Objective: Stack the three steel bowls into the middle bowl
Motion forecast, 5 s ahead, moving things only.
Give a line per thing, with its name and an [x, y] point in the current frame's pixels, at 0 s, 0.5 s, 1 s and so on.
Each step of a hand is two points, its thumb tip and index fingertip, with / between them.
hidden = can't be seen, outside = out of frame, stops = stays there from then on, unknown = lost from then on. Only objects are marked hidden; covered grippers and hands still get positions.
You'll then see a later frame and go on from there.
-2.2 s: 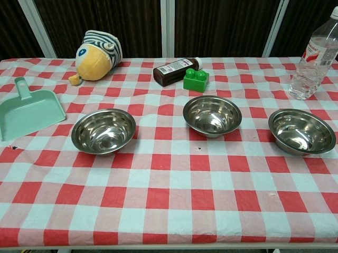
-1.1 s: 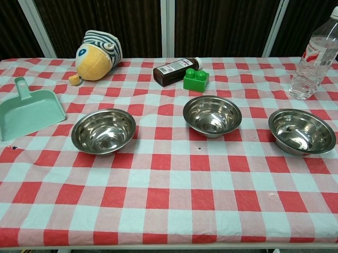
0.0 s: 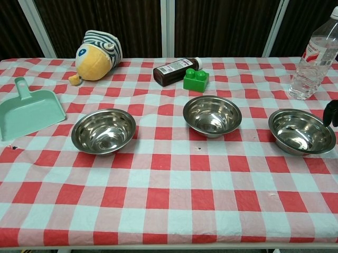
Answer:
steel bowl: [302, 132] [302, 132] [302, 132] [300, 130] [299, 129] [302, 126] [304, 117] [285, 89] [241, 83] [217, 104] [214, 114]
right robot hand: [337, 159]/[335, 125] [337, 162]/[328, 134] [326, 160]/[317, 133] [314, 154]/[310, 137] [309, 151]/[311, 144] [309, 146]/[313, 141] [311, 132]/[316, 127] [293, 104]/[298, 98] [251, 98]/[256, 92] [232, 119]/[231, 110] [258, 109]/[245, 84]

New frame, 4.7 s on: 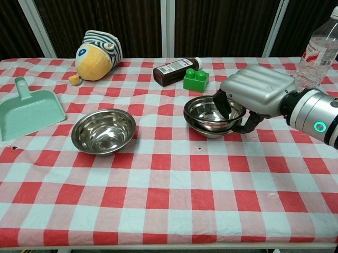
steel bowl: [104, 132] [104, 132] [104, 132] [104, 132] [104, 132] [104, 132] [104, 132] [104, 132] [104, 132] [105, 131] [104, 124]
left robot hand: outside outside outside outside [0, 157]/[40, 108] [35, 176]/[79, 125] [63, 171]/[99, 134] [81, 166]/[107, 141] [90, 161]/[106, 145] [95, 156]/[102, 147] [95, 152]/[97, 146]
right robot hand: [232, 128]/[227, 118] [275, 96]/[258, 62] outside outside outside outside outside outside outside outside outside

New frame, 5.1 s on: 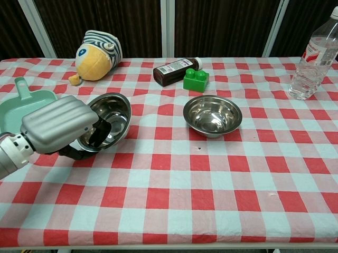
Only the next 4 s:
steel bowl: [104, 122] [109, 116] [147, 99] [181, 100] [199, 94] [210, 98] [213, 109] [213, 114] [213, 114]
left robot hand: [95, 152]/[96, 146] [99, 144]/[98, 139] [134, 126]/[134, 121] [165, 125]/[166, 120] [182, 118]/[182, 114] [191, 121]/[192, 116] [190, 125]/[202, 115] [143, 85]/[161, 67] outside

